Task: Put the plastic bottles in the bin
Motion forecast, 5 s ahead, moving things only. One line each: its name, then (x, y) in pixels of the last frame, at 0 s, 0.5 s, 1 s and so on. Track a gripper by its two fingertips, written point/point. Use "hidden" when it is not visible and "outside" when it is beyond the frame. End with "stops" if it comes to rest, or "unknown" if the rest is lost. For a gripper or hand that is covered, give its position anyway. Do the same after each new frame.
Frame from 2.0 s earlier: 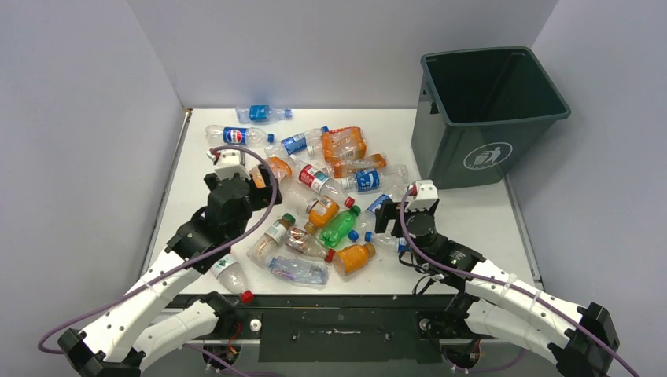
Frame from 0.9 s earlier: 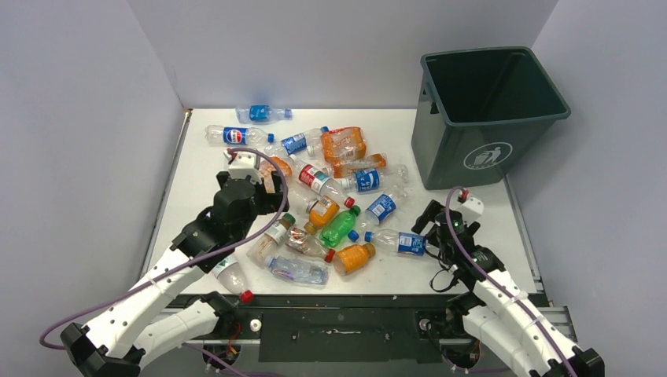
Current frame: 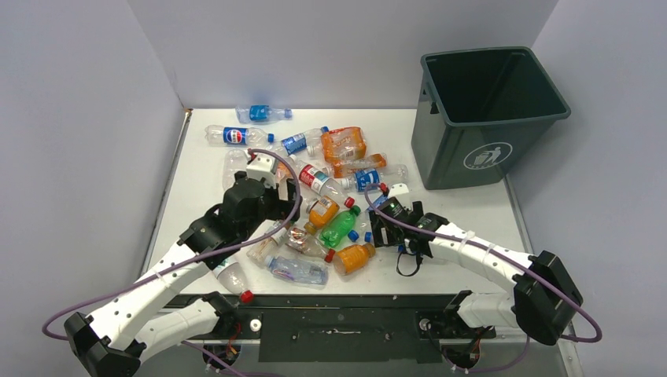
clear Pepsi bottle with blue label: (379, 210) (379, 210) (379, 210) (379, 211) (378, 208) (374, 193) (361, 187) (362, 183) (354, 178) (346, 190) (355, 235)
robot's left gripper: (267, 192)/(300, 197) (276, 195)/(308, 205) (280, 199)/(311, 211) (278, 198)/(310, 209) (276, 197)/(309, 208) (268, 191)/(301, 201) (321, 204)/(340, 229) (335, 211)/(348, 236) (345, 225)/(349, 232) (305, 205)/(311, 216) (314, 225)/(312, 236)
robot's right gripper: (381, 237)/(410, 230) (380, 216)/(410, 215) (391, 195)/(414, 209) (380, 195)/(402, 210) (380, 196)/(391, 204) (374, 179)/(383, 181) (364, 173)/(368, 168) (368, 173)/(369, 165) (366, 178)/(370, 163) (389, 180)/(410, 155) (375, 192)/(397, 169)

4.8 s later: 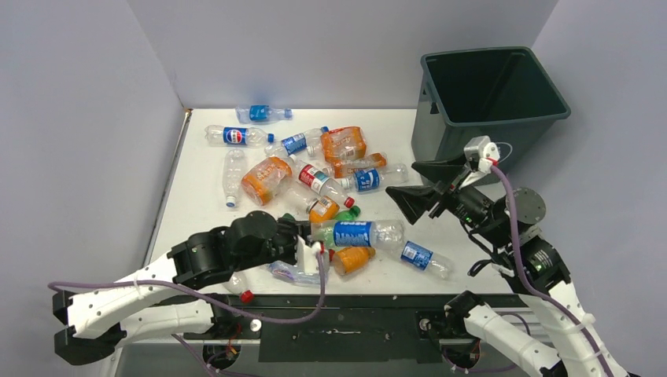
clear Pepsi bottle with blue label: (356, 233) (353, 238) (344, 237) (344, 236) (342, 231) (349, 163) (457, 74) (468, 91) hidden hidden hidden
robot's left gripper: (310, 225)/(310, 237) (308, 213)/(304, 222) (301, 212)/(297, 220) (303, 212)/(299, 220) (306, 213)/(302, 221) (287, 181)/(306, 215) (274, 184)/(308, 207) (277, 184)/(312, 206) (276, 185)/(312, 204) (289, 186)/(322, 208) (313, 209)/(335, 242)
robot's right gripper: (386, 186)/(411, 163) (362, 204)/(382, 182) (333, 246)/(346, 219) (330, 242)/(346, 214) (330, 239)/(338, 225) (351, 184)/(364, 173) (435, 56)/(456, 59) (494, 42)/(518, 57) (462, 40)/(493, 58) (345, 154)/(376, 151) (376, 222)/(405, 215)

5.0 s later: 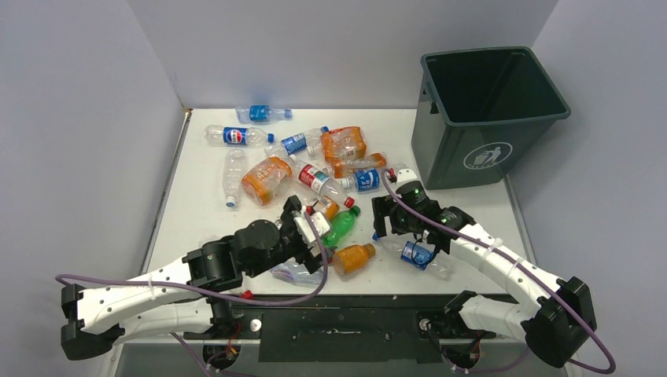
clear Pepsi bottle with blue label: (415, 254) (415, 254) (413, 256) (403, 263) (384, 245) (360, 217) (344, 205) (336, 204) (328, 204) stops
robot's left gripper: (315, 213)/(336, 246) (325, 231)/(340, 265) (327, 233)/(341, 268) (326, 232)/(341, 267) (322, 218)/(342, 251) (324, 200)/(348, 227) (338, 203)/(354, 227) (342, 210)/(347, 220) (330, 211)/(337, 222) stops
robot's right gripper: (376, 225)/(404, 218) (381, 239)/(410, 231) (378, 239)/(406, 231) (383, 231)/(397, 227) (380, 205)/(393, 203) (364, 166)/(373, 164) (355, 166)/(360, 163) (352, 170)/(365, 158) (350, 159)/(364, 148) (338, 165)/(353, 154) (336, 169)/(341, 164)

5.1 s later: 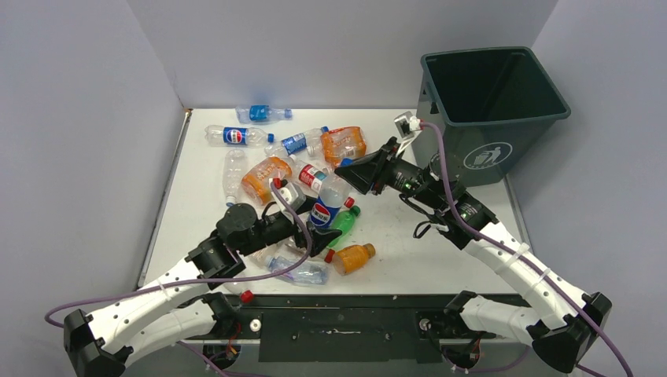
clear Pepsi bottle with blue label: (327, 201) (429, 90) (483, 65) hidden hidden hidden hidden hidden hidden hidden hidden
robot's left gripper: (322, 202)/(341, 230) (311, 196)/(333, 225) (298, 191)/(325, 215) (293, 193)/(323, 215) (287, 191)/(318, 210) (290, 193)/(320, 214) (329, 219)/(349, 249) (346, 237)/(357, 269) (347, 242)/(356, 272) (342, 249)/(351, 276) (341, 253)/(348, 272)
robot's right gripper: (338, 168)/(344, 163) (454, 64)/(469, 67) (519, 35)/(532, 45) (493, 50)/(522, 73) (423, 65)/(453, 77) (364, 204)/(389, 203) (382, 223)/(405, 230) (391, 221)/(415, 230) (397, 228)/(424, 237) (406, 219)/(431, 228) (411, 210)/(434, 218)

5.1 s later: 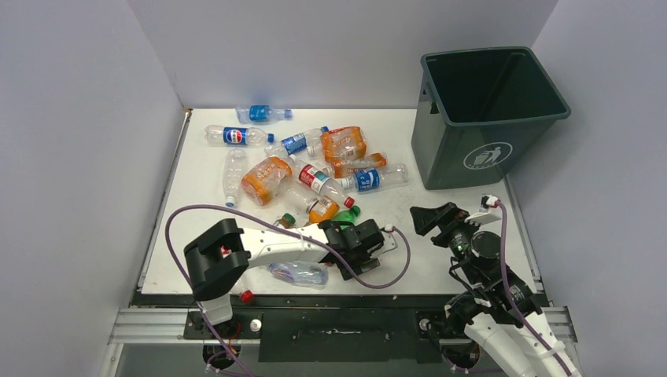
small orange juice bottle: (353, 258) (335, 228) (313, 203) (310, 204) (308, 205) (346, 175) (433, 110) (497, 74) (500, 78) hidden hidden
robot's left gripper: (342, 251)/(350, 270) (321, 190)/(336, 206) (314, 207)/(324, 227) (309, 203)/(321, 224) (307, 202)/(319, 223) (299, 195)/(320, 226) (292, 191)/(316, 219) (294, 196)/(319, 223) (294, 196)/(320, 222) (291, 190)/(319, 214) (285, 191)/(315, 211)
robot's right gripper: (411, 208)/(434, 216) (410, 159)/(433, 162) (344, 168)/(353, 156) (299, 190)/(320, 171) (304, 187)/(312, 180) (322, 172)/(334, 165) (461, 66)/(480, 72) (525, 49)/(537, 62) (509, 66)/(518, 78) (477, 62)/(498, 84) (370, 128)/(394, 132)

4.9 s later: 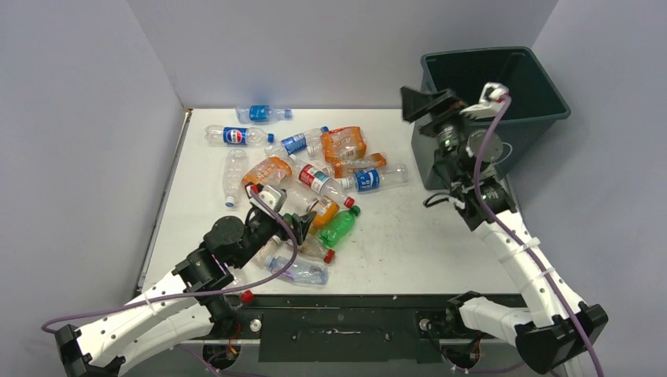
green plastic bottle: (339, 226) (339, 226) (339, 226) (339, 226) (340, 228) (340, 226) (333, 213) (318, 198) (314, 197) (314, 198) (384, 141)
robot's left gripper: (286, 190)/(315, 211) (304, 197)/(330, 220) (335, 214)/(353, 240) (329, 223)/(344, 244) (330, 226)/(342, 241) (330, 228)/(343, 242) (320, 182)/(337, 195) (315, 203)/(326, 221) (313, 202)/(323, 222) (314, 203)/(325, 222) (305, 197)/(328, 224)
robot's right gripper: (403, 88)/(427, 98) (374, 192)/(400, 195) (397, 213)/(421, 222) (403, 211)/(426, 221) (411, 198)/(434, 207) (415, 195)/(439, 205) (427, 169)/(452, 175) (349, 165)/(362, 153) (310, 175)/(331, 159) (311, 173)/(317, 169) (384, 116)/(398, 113)

